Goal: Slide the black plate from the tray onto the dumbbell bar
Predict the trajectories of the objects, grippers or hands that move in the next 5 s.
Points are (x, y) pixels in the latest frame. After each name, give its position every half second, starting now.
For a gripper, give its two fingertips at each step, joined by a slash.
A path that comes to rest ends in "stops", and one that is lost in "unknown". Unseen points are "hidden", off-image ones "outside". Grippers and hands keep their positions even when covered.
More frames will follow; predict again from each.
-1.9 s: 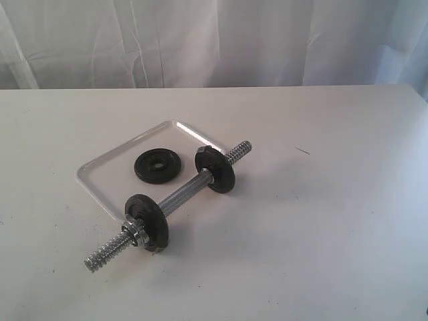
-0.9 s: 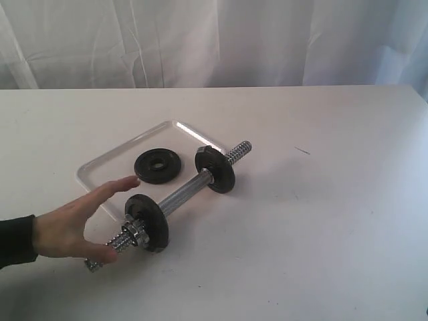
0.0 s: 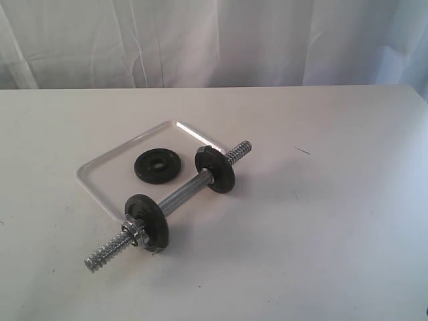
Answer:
robot's left gripper: outside outside outside outside (73, 29)/(88, 30) (118, 40)/(144, 41) outside (100, 65)/(122, 73) (65, 114)/(82, 121) (108, 161)/(122, 170) (166, 155)/(191, 167)

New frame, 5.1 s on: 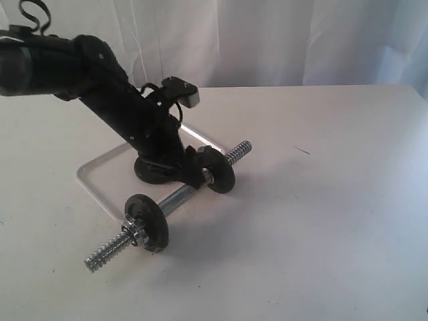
chrome dumbbell bar with black plates: (174, 202) (174, 202) (177, 201) (175, 196) (175, 181) (142, 180) (101, 183) (60, 187) (47, 192) (43, 205) (35, 205)
robot's left gripper: (176, 165)/(200, 180) (183, 195)/(208, 211) (191, 205)/(203, 213) (189, 193)/(200, 202) (187, 173)/(199, 183) (166, 189)/(177, 201) (116, 173)/(131, 183) (66, 176)/(84, 184) (52, 171)/(71, 177) (48, 201)/(66, 209) (35, 190)/(55, 197)
robot's right gripper: outside outside outside outside outside outside outside outside outside (185, 102)/(214, 90) (130, 135)/(168, 110)

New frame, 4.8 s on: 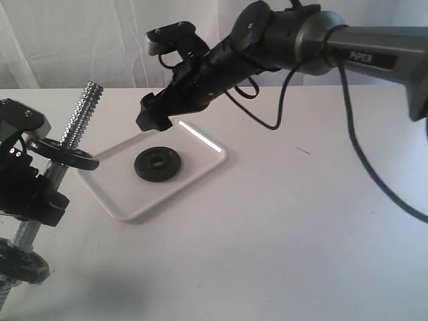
black weight plate: (158, 164) (158, 164) (158, 164) (158, 164) (158, 164) (158, 164) (158, 164) (157, 165) (162, 169) (169, 170) (169, 173)
chrome dumbbell bar with black plates: (40, 207) (28, 204) (16, 201) (16, 201) (16, 201) (16, 201) (16, 201) (16, 201) (16, 201) (17, 202) (17, 204)
robot's left gripper: (46, 193)/(64, 202) (15, 186)/(35, 191) stops
robot's right gripper: (141, 125)/(180, 103) (128, 153)/(164, 128) (137, 167)/(170, 140) (137, 184)/(156, 146) (140, 192)/(159, 153) (143, 193)/(161, 154) (147, 184)/(171, 148) (144, 194)/(173, 165) (150, 196)/(180, 168) (153, 189)/(185, 166) (149, 185)/(182, 171)

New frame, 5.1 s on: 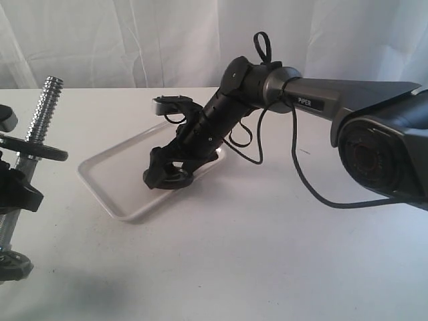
black weight plate: (169, 174) (167, 162) (171, 164) (173, 165) (176, 164) (183, 161) (184, 159) (185, 156) (185, 136) (185, 105) (171, 105)
chrome dumbbell bar with black plates: (17, 205) (17, 205) (17, 205) (17, 205) (17, 205) (19, 204) (24, 204) (30, 203) (44, 208) (63, 216) (73, 216)
robot's left gripper: (15, 190)/(35, 195) (15, 191)/(36, 196) (15, 191)/(36, 196) (16, 191)/(36, 196) (16, 191)/(37, 195) (16, 191)/(37, 195) (16, 191)/(37, 196) (25, 190)/(45, 195) (53, 199)/(69, 206) (77, 206)/(91, 212) (90, 201)/(102, 208)
robot's right gripper: (148, 184)/(181, 171) (146, 171)/(180, 159) (157, 179)/(182, 151) (161, 183)/(185, 154) (166, 187)/(192, 158) (174, 185)/(200, 156) (174, 179)/(203, 157) (163, 166)/(194, 157) (177, 124)/(200, 133) (170, 95)/(193, 108) (146, 99)/(172, 112)

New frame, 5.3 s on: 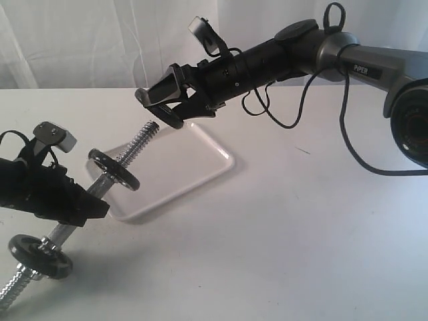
black weight plate: (160, 109) (160, 117) (160, 117) (157, 114) (153, 109) (152, 104) (131, 119) (132, 112) (137, 107) (131, 127) (115, 130)
chrome dumbbell bar with black plates: (77, 214) (79, 214) (80, 213) (80, 209) (80, 203) (83, 194) (85, 186) (88, 181) (92, 178) (93, 179) (79, 181)
robot's left gripper: (94, 203)/(106, 210) (97, 203)/(109, 209) (99, 200)/(111, 207) (101, 194)/(112, 201) (100, 187)/(112, 194) (108, 177)/(119, 187) (117, 167)/(126, 177) (117, 161)/(126, 171) (120, 158)/(129, 169) (118, 165)/(126, 177) (98, 164)/(110, 172)
robot's right gripper: (142, 102)/(168, 115) (144, 110)/(169, 121) (144, 113)/(168, 123) (136, 111)/(162, 123) (131, 108)/(159, 121) (130, 97)/(162, 108) (99, 122)/(134, 130) (98, 117)/(133, 123) (107, 106)/(142, 108) (101, 102)/(142, 111) (141, 77)/(181, 67)

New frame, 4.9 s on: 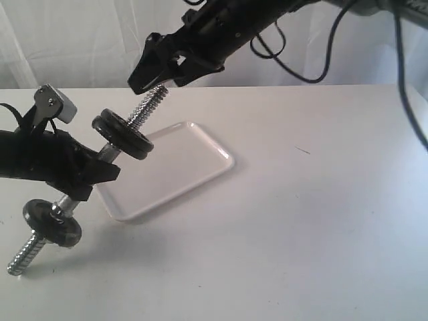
black weight plate: (127, 130) (69, 126) (31, 128) (28, 138) (31, 159) (33, 160) (48, 157) (64, 154) (76, 151) stops
chrome dumbbell bar with black plates: (87, 180) (49, 185) (41, 185) (44, 191) (41, 209) (49, 205) (62, 202) (75, 199) (84, 197) (81, 199) (82, 200)
white rectangular tray: (159, 171) (159, 171) (159, 171) (159, 171) (159, 171) (159, 171) (162, 169) (165, 168) (168, 167) stops
robot's left gripper: (111, 164)/(121, 174) (57, 161)/(76, 159) (34, 166)/(53, 155) (36, 176)/(53, 163) (33, 194)/(50, 180) (40, 197)/(55, 181) (46, 195)/(61, 180) (52, 196)/(68, 179) (62, 187)/(80, 165) (68, 173)/(70, 171) (71, 173)/(72, 171)
robot's right gripper: (126, 91)/(167, 86) (181, 83)/(224, 64) (201, 86)/(249, 67) stops

